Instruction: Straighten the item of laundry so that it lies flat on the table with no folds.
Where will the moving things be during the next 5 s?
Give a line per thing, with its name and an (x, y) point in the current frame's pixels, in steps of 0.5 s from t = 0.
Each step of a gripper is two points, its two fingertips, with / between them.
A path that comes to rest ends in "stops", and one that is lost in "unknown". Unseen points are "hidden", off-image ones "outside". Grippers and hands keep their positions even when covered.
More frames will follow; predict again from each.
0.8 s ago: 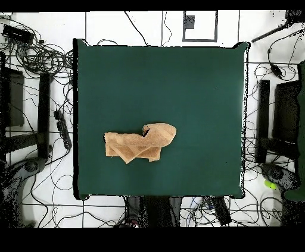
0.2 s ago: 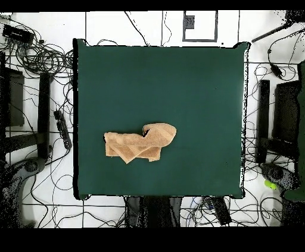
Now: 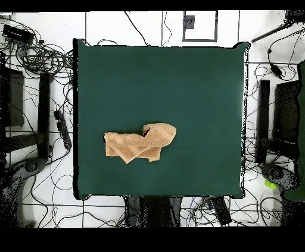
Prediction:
gripper: (124, 243)/(133, 239) (123, 235)/(132, 232) (122, 228)/(130, 226) (125, 212)/(133, 210) (126, 207)/(133, 206) (122, 210)/(130, 209) (118, 210)/(127, 210) (115, 214)/(124, 213) (116, 202)/(124, 201) (116, 201)/(124, 201) (115, 199)/(123, 201)

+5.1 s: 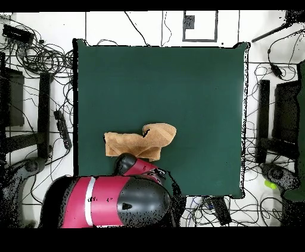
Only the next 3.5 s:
gripper: (115, 198)/(123, 200) (114, 192)/(123, 194) (116, 173)/(125, 174) (121, 159)/(131, 160) (126, 152)/(136, 153) (127, 145)/(135, 146) (126, 143)/(135, 144) (124, 141)/(134, 142)

